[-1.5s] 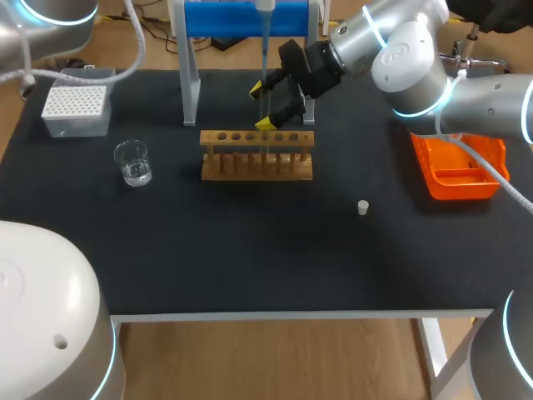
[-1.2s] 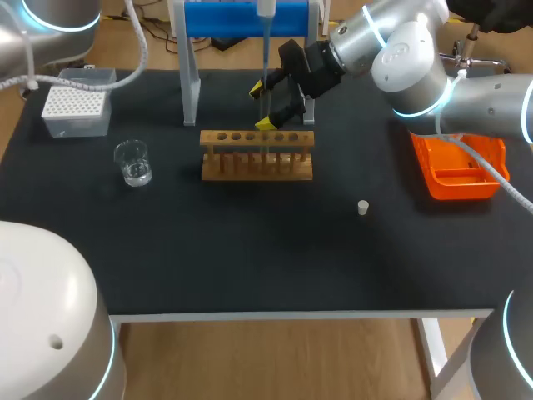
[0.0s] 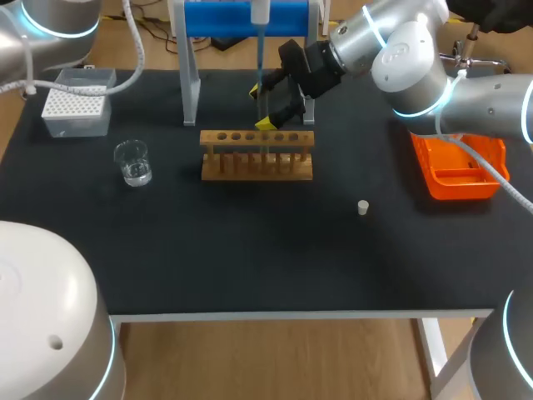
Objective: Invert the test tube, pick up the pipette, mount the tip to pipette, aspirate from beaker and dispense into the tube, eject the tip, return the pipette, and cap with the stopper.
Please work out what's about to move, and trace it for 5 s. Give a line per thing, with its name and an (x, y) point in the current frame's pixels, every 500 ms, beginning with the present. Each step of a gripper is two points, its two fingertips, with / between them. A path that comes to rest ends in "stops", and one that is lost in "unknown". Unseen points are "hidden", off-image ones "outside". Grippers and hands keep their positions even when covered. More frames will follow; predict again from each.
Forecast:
white and blue pipette with tip: (261, 6) (266, 4) (272, 7) (271, 11) (266, 11) (266, 18) (265, 21) (265, 27) (264, 30) (264, 34) (263, 38)
robot's left gripper: outside outside outside outside outside outside outside outside/(275, 6) (271, 2)/(274, 10) (271, 9)/(274, 16) (269, 12)/(273, 19)

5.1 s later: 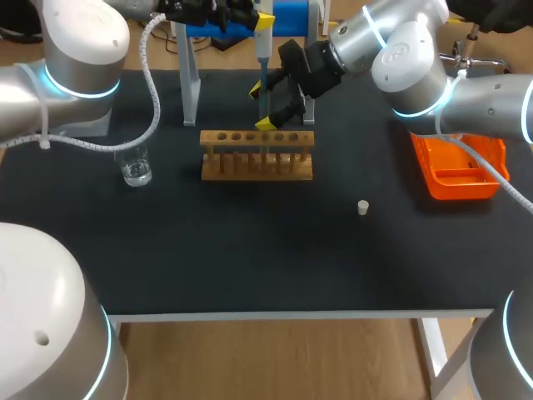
robot's right gripper: (255, 128)/(249, 99) (255, 127)/(249, 99) (265, 121)/(260, 93) (283, 104)/(281, 73) (303, 66)/(306, 33) (314, 26)/outside (312, 13)/outside (307, 5)/outside outside outside outside

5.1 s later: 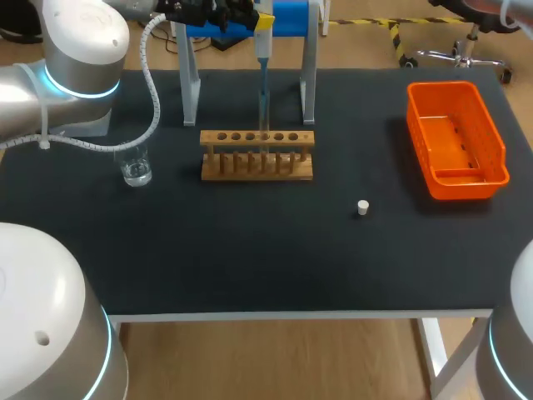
robot's right gripper: outside outside outside outside outside outside outside outside (309, 58)/(309, 26) (298, 100)/(302, 72) (277, 128)/(281, 99)

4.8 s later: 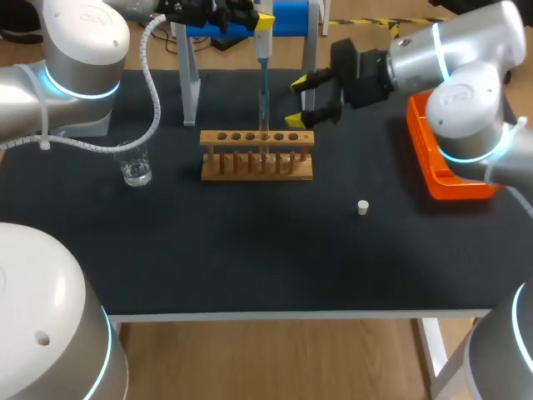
white and blue pipette with tip: (263, 39) (263, 39) (263, 39) (265, 37) (266, 36) (268, 34) (269, 31) (269, 28) (272, 24) (275, 20) (275, 17)
robot's left gripper: (269, 12)/(273, 19) (269, 12)/(273, 19) (269, 12)/(273, 19) (269, 12)/(273, 19) (274, 10)/(278, 17) (276, 7)/(280, 14) (276, 4)/(280, 12) outside/(282, 8) outside/(284, 4) outside outside
robot's right gripper: (285, 120)/(290, 91) (271, 133)/(276, 103) (269, 137)/(273, 107) stops

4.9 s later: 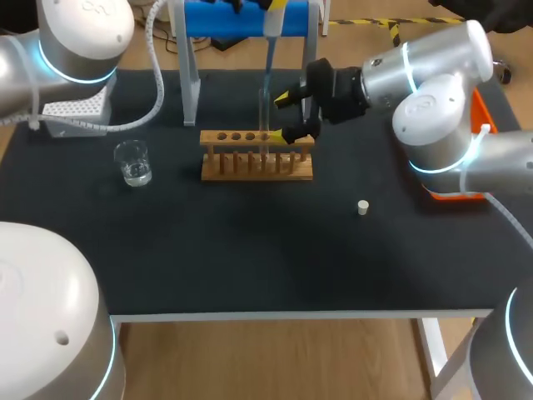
white and blue pipette with tip: (275, 18) (277, 14) (277, 6) (260, 22) (251, 61) (252, 93) (260, 116) stops
robot's left gripper: outside outside outside outside (258, 30)/(264, 39) (258, 63)/(262, 72) (267, 90)/(270, 99) (269, 95)/(273, 104) (272, 91)/(276, 101) stops
robot's right gripper: (267, 137)/(273, 107) (267, 137)/(273, 107) (267, 137)/(273, 107) (267, 137)/(273, 107) (267, 137)/(273, 107) (267, 137)/(273, 107) (267, 137)/(273, 107) (267, 137)/(273, 107) (267, 137)/(273, 107) (276, 131)/(283, 102) (305, 131)/(306, 100)

